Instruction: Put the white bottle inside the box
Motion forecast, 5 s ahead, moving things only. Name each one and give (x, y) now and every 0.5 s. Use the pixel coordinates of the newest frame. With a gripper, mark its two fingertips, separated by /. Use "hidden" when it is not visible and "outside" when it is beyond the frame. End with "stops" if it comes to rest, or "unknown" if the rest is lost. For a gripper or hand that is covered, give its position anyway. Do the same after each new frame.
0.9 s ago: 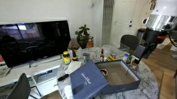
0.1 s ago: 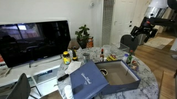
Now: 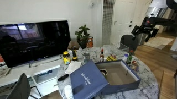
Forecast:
white bottle with blue cap: (125, 59) (125, 59) (125, 59) (125, 59) (125, 59) (125, 59) (125, 58) (125, 57) (124, 56) (121, 57) (118, 59)
gripper: (145, 42)/(133, 40) (148, 41)/(136, 39) (139, 47)/(129, 44) (133, 53)/(125, 50) (130, 53)/(123, 49) (129, 56)/(123, 52) (130, 57)/(124, 54) (127, 57)/(124, 56) (127, 55)/(124, 54) (130, 47)/(126, 46) (129, 51)/(123, 50)

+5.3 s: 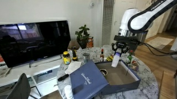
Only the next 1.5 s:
white bottle with blue cap: (116, 60) (112, 65) (110, 67) (110, 67)
gripper: (120, 56)/(115, 55) (116, 63)/(111, 62) (113, 64)/(109, 63) (116, 64)/(107, 63)

